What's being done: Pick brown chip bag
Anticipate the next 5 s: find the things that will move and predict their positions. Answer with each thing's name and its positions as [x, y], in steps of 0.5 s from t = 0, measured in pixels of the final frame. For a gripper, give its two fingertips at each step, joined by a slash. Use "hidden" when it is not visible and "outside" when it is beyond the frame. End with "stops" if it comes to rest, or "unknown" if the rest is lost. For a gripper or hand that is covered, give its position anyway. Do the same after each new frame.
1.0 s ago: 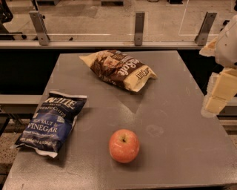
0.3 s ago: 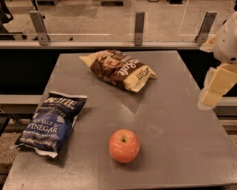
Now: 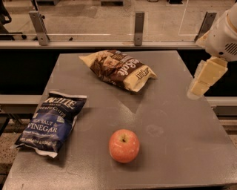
brown chip bag: [118, 70] [118, 70] [118, 70] [118, 70] [118, 70] [118, 70] [119, 69] [119, 68] [120, 67] [120, 56] [118, 41]
robot gripper with yellow fingers: [193, 96]/[198, 43] [177, 89]/[187, 43] [159, 84]/[171, 44] [145, 82]/[157, 46] [134, 82]/[146, 50] [127, 84]/[141, 55] [125, 86]/[139, 58] [127, 86]/[137, 62] [131, 82]/[138, 66] [136, 71]/[142, 57] [144, 58]/[148, 44]

